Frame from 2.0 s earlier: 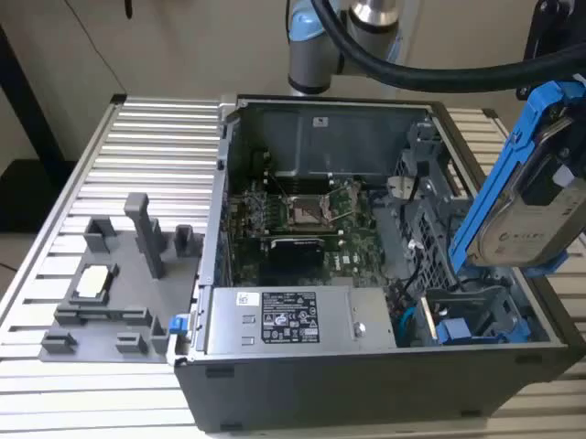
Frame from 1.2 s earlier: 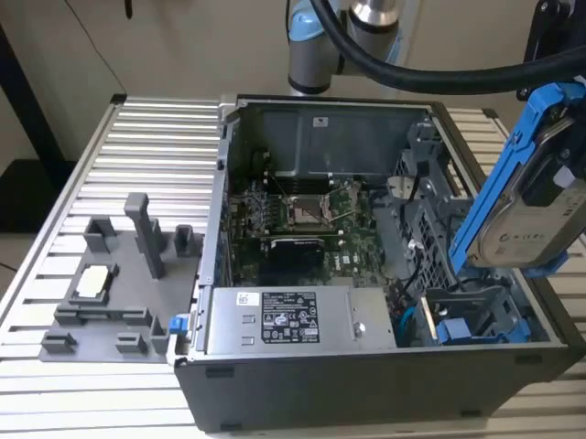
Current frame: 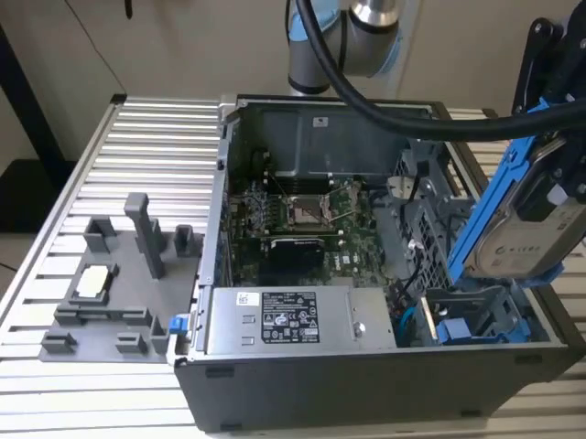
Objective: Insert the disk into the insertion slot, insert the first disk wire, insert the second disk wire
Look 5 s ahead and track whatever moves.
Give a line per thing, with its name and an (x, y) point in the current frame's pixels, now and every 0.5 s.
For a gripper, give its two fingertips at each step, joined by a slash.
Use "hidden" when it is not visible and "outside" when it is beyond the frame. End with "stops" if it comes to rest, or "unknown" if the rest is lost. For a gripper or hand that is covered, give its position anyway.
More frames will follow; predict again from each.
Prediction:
hard disk in blue caddy: (530, 201) (526, 210) (523, 220) (519, 229) (513, 239) (508, 245) (504, 245) (501, 247) (499, 250) (497, 253) (495, 257)
gripper: (497, 201)/(507, 218) (494, 209)/(503, 226) (490, 217)/(500, 234) (488, 224)/(497, 241) (483, 231)/(492, 247) (479, 235)/(487, 252) (473, 235)/(481, 251) (475, 235)/(483, 251) (473, 239)/(480, 255) (469, 241)/(476, 257) (466, 243)/(473, 259)

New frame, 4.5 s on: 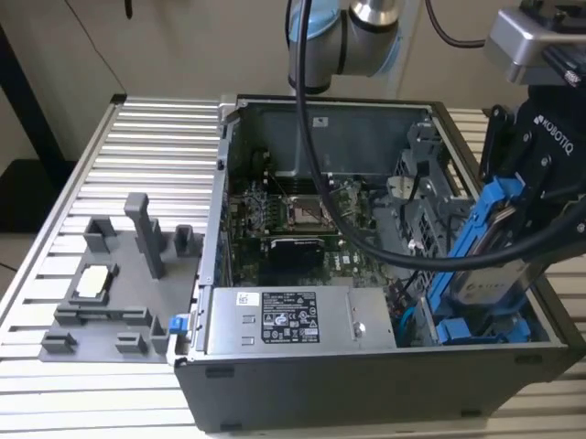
hard disk in blue caddy: (497, 253) (495, 257) (494, 261) (491, 267) (487, 277) (483, 286) stops
gripper: (469, 241)/(476, 257) (466, 243)/(473, 259) (464, 247)/(471, 262) (460, 252)/(467, 268) (457, 257)/(464, 273) (456, 256)/(465, 275) (457, 254)/(466, 275) (455, 249)/(467, 276) (453, 245)/(465, 276) (453, 250)/(460, 270) (455, 255)/(462, 272)

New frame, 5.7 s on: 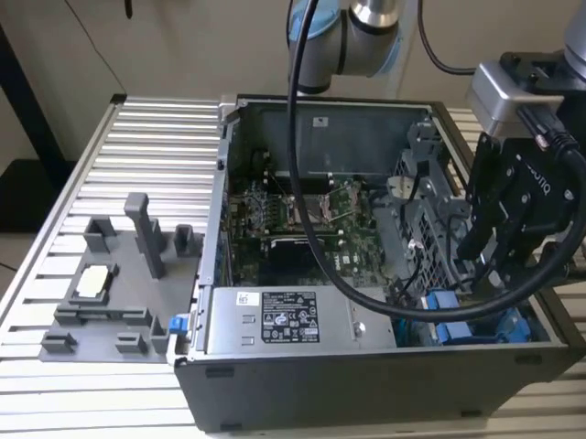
gripper: (456, 254)/(465, 277) (458, 254)/(467, 277) (464, 250)/(473, 273) (467, 238)/(477, 261) (475, 234)/(485, 257) (484, 230)/(494, 252) (487, 228)/(497, 250) (488, 228)/(500, 250) (489, 227)/(501, 249) stops

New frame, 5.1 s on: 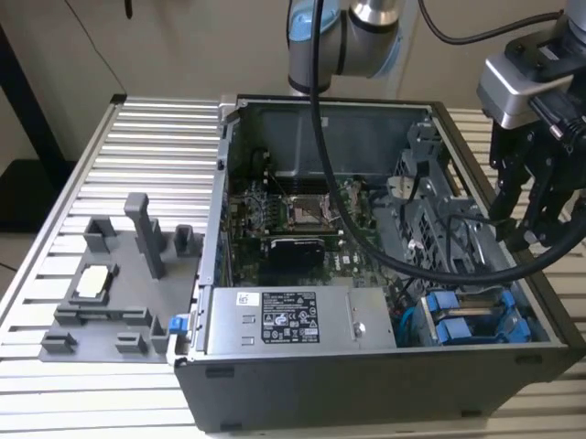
black disk wire with connector: (461, 226) (461, 226) (461, 226) (461, 226) (461, 226) (460, 226) (460, 226) (460, 227) (458, 230) (456, 233) (454, 238)
gripper: (492, 225)/(506, 247) (493, 224)/(507, 246) (490, 221)/(504, 243) (492, 222)/(506, 243) (492, 223)/(506, 243) (496, 230)/(501, 237) (496, 230)/(501, 237) (495, 231)/(499, 238) (490, 237)/(495, 244) (486, 244)/(490, 250) (483, 249)/(488, 256)

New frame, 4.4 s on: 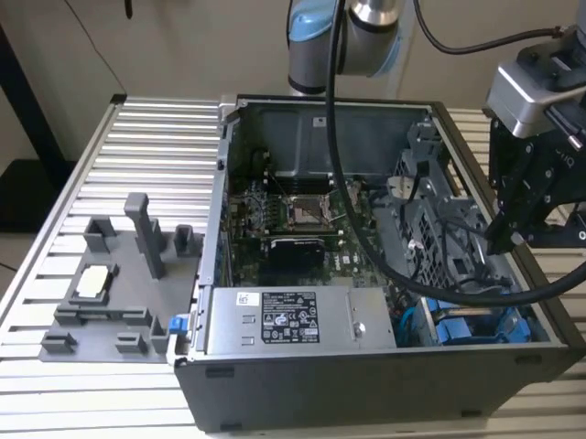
black disk wire with connector: (456, 232) (454, 237) (453, 240) (453, 240) (453, 241) (453, 243) (454, 244) (455, 245) (457, 246) stops
gripper: (487, 242)/(491, 249) (484, 248)/(488, 255) (482, 252)/(486, 259) (481, 252)/(484, 259) (480, 256)/(484, 263) (478, 261)/(481, 268) (476, 266)/(479, 273) (479, 270)/(482, 277) (478, 271)/(480, 278) stops

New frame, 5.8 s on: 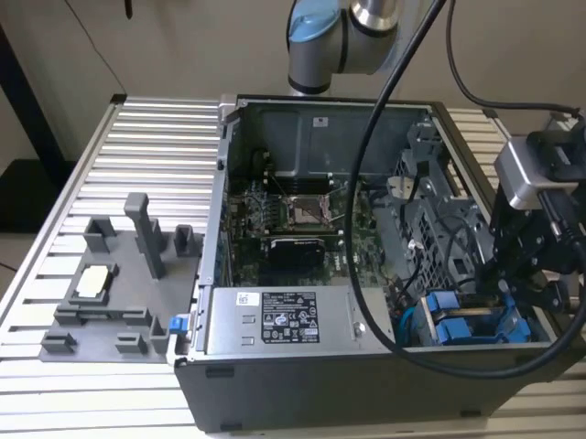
gripper: (479, 275)/(481, 283) (480, 277)/(482, 284) (482, 278)/(484, 285) (481, 279)/(484, 286) (481, 281)/(483, 288) (479, 283)/(481, 290) (478, 285)/(480, 292) (478, 285)/(480, 292) (477, 283)/(480, 294) (481, 274)/(485, 292) (489, 263)/(494, 280)

